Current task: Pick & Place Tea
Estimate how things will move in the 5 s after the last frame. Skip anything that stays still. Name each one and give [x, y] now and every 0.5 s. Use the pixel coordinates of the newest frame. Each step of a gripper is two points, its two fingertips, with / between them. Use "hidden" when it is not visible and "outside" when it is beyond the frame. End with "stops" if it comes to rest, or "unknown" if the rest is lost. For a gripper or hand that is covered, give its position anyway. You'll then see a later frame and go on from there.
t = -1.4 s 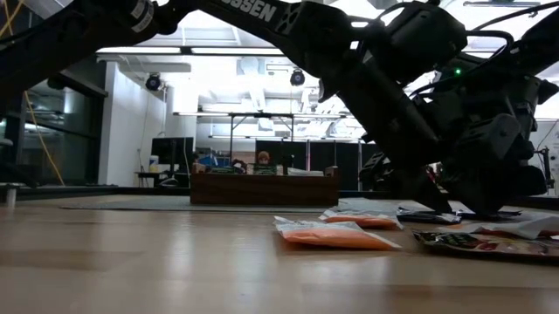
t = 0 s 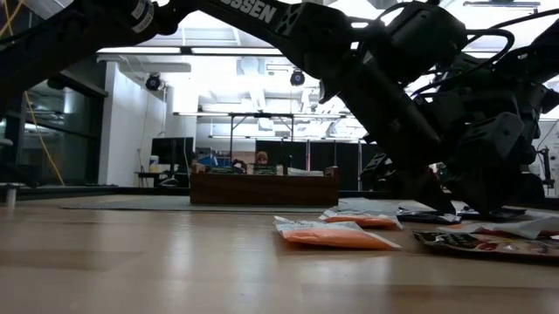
dark tea packet: [492, 214] [487, 207] [482, 199] [478, 188] [476, 160] [474, 133] [473, 109] [474, 102] [474, 95] [475, 91] [473, 96]
robot's left gripper: [438, 245]/[470, 249] [438, 246]/[469, 249] [424, 205]/[451, 207] [411, 146]/[432, 139] [429, 114]/[450, 101] [439, 101]/[461, 85] [441, 95]/[463, 78] [438, 96]/[460, 79] [406, 123]/[427, 115] [437, 105]/[457, 89] [448, 90]/[466, 69]
robot's right gripper: [497, 223]/[504, 234] [504, 232]/[504, 232] [498, 223]/[498, 223] [463, 169]/[463, 169] [464, 130]/[464, 130] [468, 114]/[468, 114] [465, 102]/[465, 102] [464, 92]/[464, 92] [466, 88]/[466, 88] stops

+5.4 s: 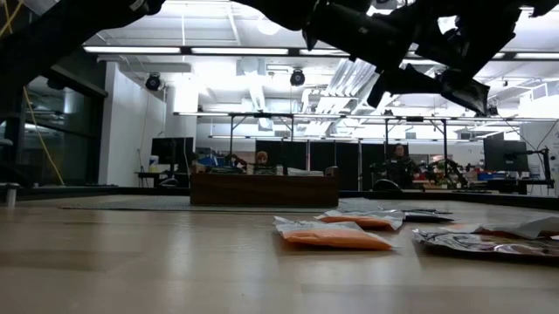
dark tea packet: [465, 92] [461, 92] [460, 93] [461, 93] [461, 79] [467, 87] [444, 76] [407, 66] [353, 60] [283, 87] [237, 130]
robot's left gripper: [449, 87]/[467, 64] [433, 99]/[453, 82] [442, 93]/[458, 77] [454, 82]/[454, 82] [454, 75]/[454, 75] [453, 77]/[453, 77] [426, 77]/[426, 77] [393, 61]/[393, 61] [350, 47]/[350, 47] [277, 84]/[277, 84] [225, 135]/[225, 135]
robot's right gripper: [459, 86]/[459, 86] [457, 84]/[457, 84] [456, 84]/[456, 84] [457, 84]/[457, 84] [459, 69]/[459, 69] [458, 60]/[456, 63] [454, 55]/[454, 62] [456, 59]/[458, 65] [448, 62]/[453, 68] [429, 69]/[434, 75] [408, 76]/[415, 82]

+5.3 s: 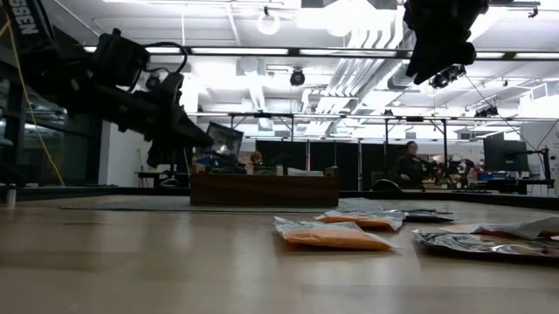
dark tea packet: [222, 142] [226, 149] [231, 157] [233, 163] [228, 167] [226, 169] stops
robot's left gripper: [214, 143]/[214, 143] [212, 161]/[212, 161] [221, 160]/[221, 160] [224, 165]/[228, 158] [219, 164]/[225, 158] [218, 164]/[224, 158] [217, 162]/[223, 158] [212, 150]/[227, 141] [220, 156]/[223, 133] [220, 155]/[218, 127] [209, 168]/[209, 142]
robot's right gripper: [407, 77]/[414, 84] [404, 74]/[411, 82] [404, 74]/[411, 82] [404, 74]/[411, 82] [404, 74]/[411, 82] [404, 74]/[411, 82] [403, 74]/[411, 82] [391, 82]/[398, 90] [391, 110]/[395, 118] [417, 158]/[416, 162] [433, 198]/[430, 200]

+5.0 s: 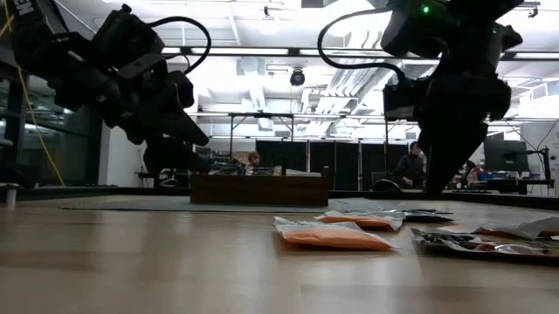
dark tea packet: [422, 217] [422, 217] [421, 218] [418, 217] [412, 215] [369, 182] [326, 148] [285, 129] [244, 125] [223, 143] [221, 163]
orange and white tea packet: [359, 219] [359, 219] [357, 219] [356, 220] [356, 220] [351, 220] [345, 221] stops
robot's left gripper: [209, 168]/[209, 142] [208, 170]/[210, 145] [202, 179]/[205, 155] [201, 182]/[204, 160] [197, 186]/[200, 165] [196, 187]/[200, 166] [201, 181]/[205, 159] [201, 182]/[204, 160] [196, 169]/[201, 148] [172, 156]/[177, 139] [167, 140]/[172, 122]
robot's right gripper: [433, 198]/[430, 200] [427, 203]/[424, 204] [432, 233]/[429, 232] [436, 235]/[435, 235] [435, 235]/[435, 235] [403, 201]/[403, 201] [345, 139]/[345, 139] [303, 100]/[303, 100] [260, 115]/[260, 115] [234, 135]/[234, 135] [239, 149]/[239, 149]

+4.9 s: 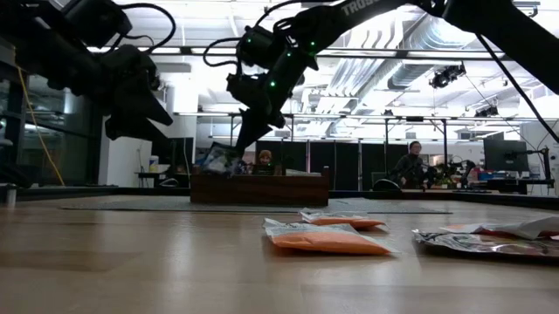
dark tea packet: [221, 162] [222, 165] [223, 167] [221, 172] [217, 175] stops
robot's right gripper: [238, 149]/[238, 149] [239, 148]/[239, 148] [239, 148]/[239, 148] [237, 161]/[237, 161] [231, 165]/[231, 165] [226, 162]/[229, 163] [234, 121]/[238, 124] [302, 141]/[301, 148] [341, 161]/[335, 169] [348, 190]/[343, 197] [341, 190]/[337, 197]

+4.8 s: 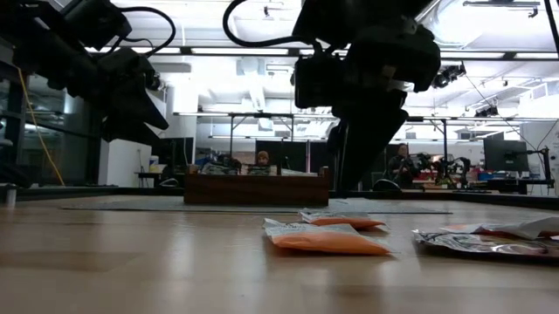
orange and white tea packet: [343, 221] [343, 221] [343, 221] [342, 220] [337, 217] [331, 214] [318, 189] [305, 160] [300, 151] [301, 157] [300, 164]
robot's right gripper: [344, 189]/[340, 197] [334, 190]/[330, 198] [347, 209]/[343, 218] [372, 245]/[366, 245] [367, 249]/[363, 243] [352, 243]/[352, 243] [319, 191]/[319, 191] [301, 144]/[301, 144] [308, 147]/[308, 147] [303, 149]/[303, 149] [305, 161]/[305, 161]

